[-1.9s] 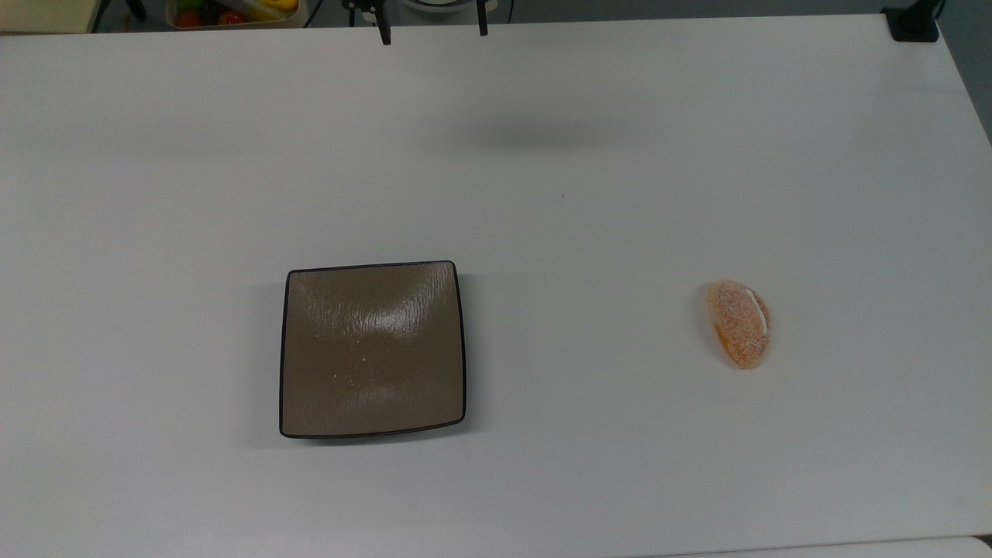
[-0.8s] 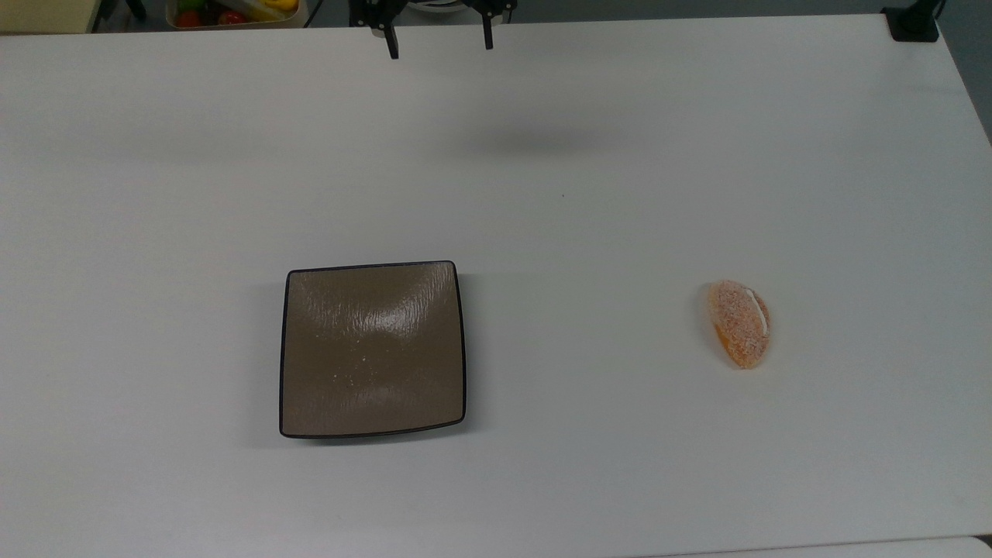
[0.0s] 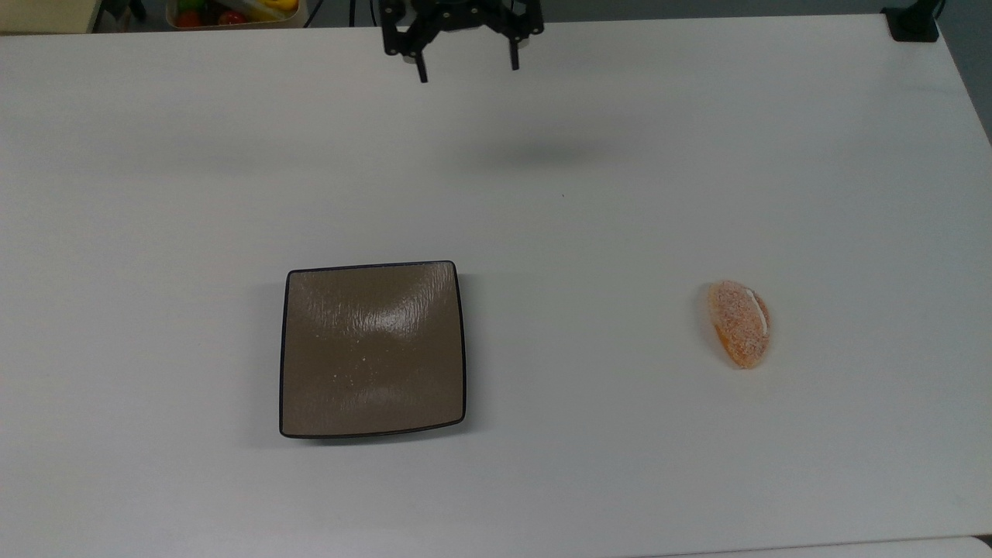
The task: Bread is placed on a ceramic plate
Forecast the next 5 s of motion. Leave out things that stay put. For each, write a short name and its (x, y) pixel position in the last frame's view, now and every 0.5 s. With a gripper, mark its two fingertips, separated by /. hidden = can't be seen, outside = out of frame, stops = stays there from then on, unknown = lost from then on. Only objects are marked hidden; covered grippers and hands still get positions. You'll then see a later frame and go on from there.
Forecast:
oval bread roll: (739, 324) (739, 324) (739, 324) (739, 324) (739, 324) (739, 324) (739, 324) (744, 324) (750, 323) (754, 316) (724, 266)
gripper: (428, 76)/(511, 65) (520, 115)/(606, 99) (645, 199)/(730, 181) (694, 250)/(773, 230) (712, 285)/(783, 264) (718, 306)/(784, 287) (719, 320)/(783, 300) (720, 325)/(776, 307) (738, 325)/(758, 318) (751, 320)/(766, 315) (721, 272)/(739, 269)

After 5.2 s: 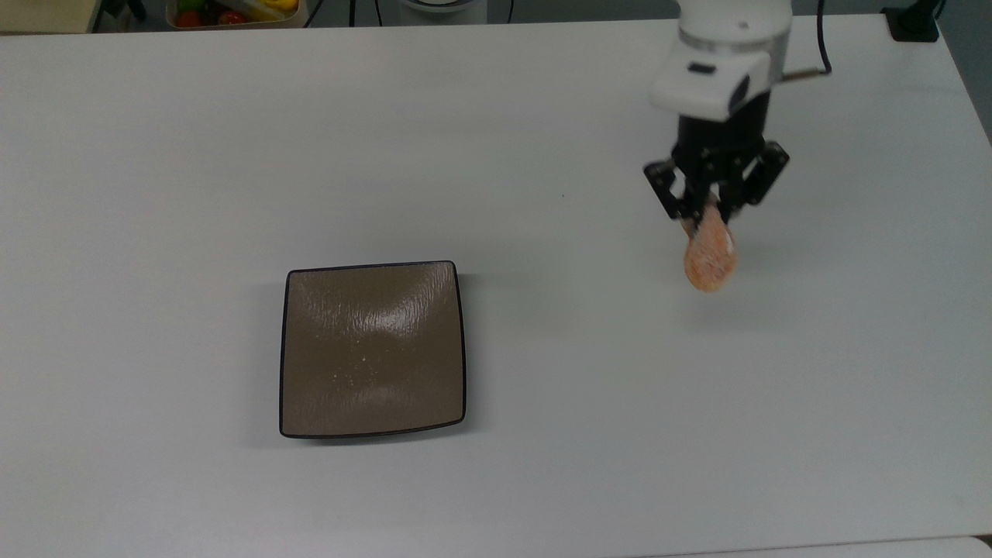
oval bread roll: (707, 243) (626, 150) (513, 133) (413, 175) (375, 271) (372, 331) (373, 347) (375, 353) stops
gripper: (699, 243)/(717, 239) (616, 144)/(635, 139) (492, 117)/(510, 109) (397, 175)/(415, 168) (367, 268)/(385, 263) (365, 333)/(382, 329) (364, 350)/(382, 345) (354, 354)/(396, 343) (335, 352)/(408, 335) (308, 296)/(390, 281) (279, 123)/(368, 117)

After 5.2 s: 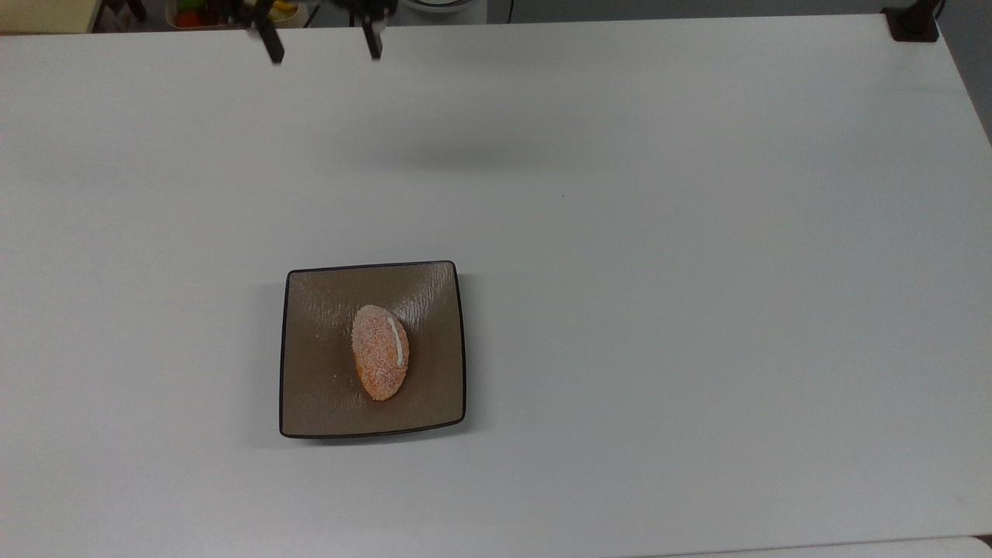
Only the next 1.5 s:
gripper: (284, 63)/(373, 59) outside outside (366, 7)/(456, 5)

